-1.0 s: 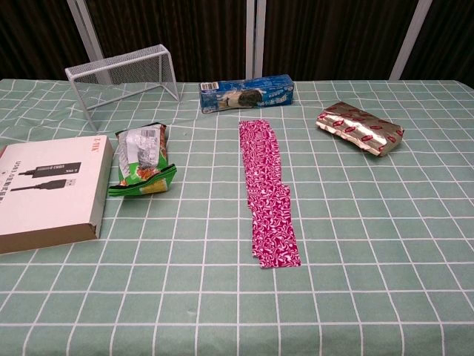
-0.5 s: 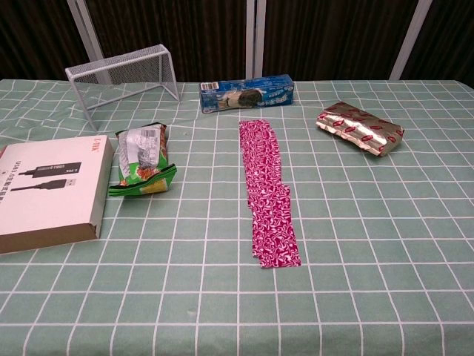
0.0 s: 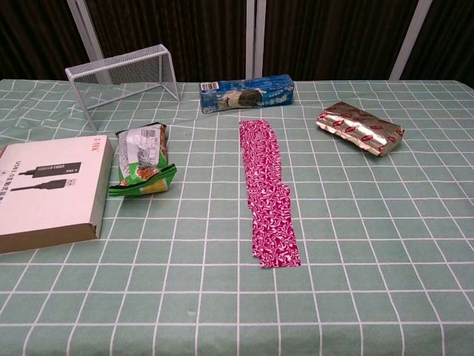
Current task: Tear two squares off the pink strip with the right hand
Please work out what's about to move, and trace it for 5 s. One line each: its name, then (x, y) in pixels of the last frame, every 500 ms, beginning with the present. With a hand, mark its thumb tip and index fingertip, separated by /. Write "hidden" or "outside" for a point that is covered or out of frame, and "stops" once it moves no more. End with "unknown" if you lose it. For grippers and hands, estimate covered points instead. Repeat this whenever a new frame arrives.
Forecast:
pink patterned square card: (278, 240) (278, 240) (278, 240) (278, 240) (282, 239) (301, 234) (328, 232) (351, 225) (355, 224) (357, 216) (363, 201)
pink patterned square card: (272, 231) (272, 231) (272, 231) (272, 231) (273, 231) (279, 229) (285, 229) stops
right robot hand: outside (395, 234)/(343, 202) (358, 242)/(310, 213) (326, 252)/(284, 228) (317, 258)/(275, 233) (338, 254)/(295, 228) (367, 248)/(324, 225) (401, 237)/(360, 217) (403, 237)/(361, 217) (398, 238)/(357, 220) (401, 219)/(362, 203)

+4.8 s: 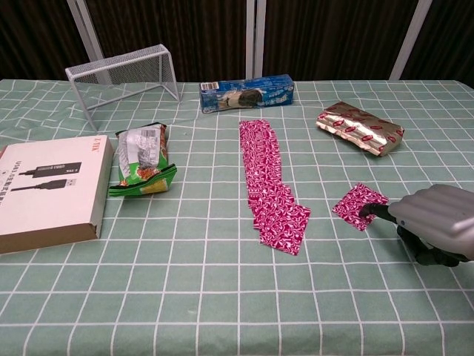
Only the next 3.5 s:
pink patterned square card: (361, 206) (366, 193) stops
pink patterned square card: (285, 229) (285, 229) (285, 229) (299, 229) (319, 230) (370, 240) (409, 249) (411, 250)
right robot hand: (400, 230)/(360, 214) (401, 202)/(364, 187) (345, 236)/(306, 220) (343, 241)/(304, 224) (351, 247)/(311, 230) (405, 257)/(362, 239) (443, 243)/(396, 222) (441, 213)/(393, 188)

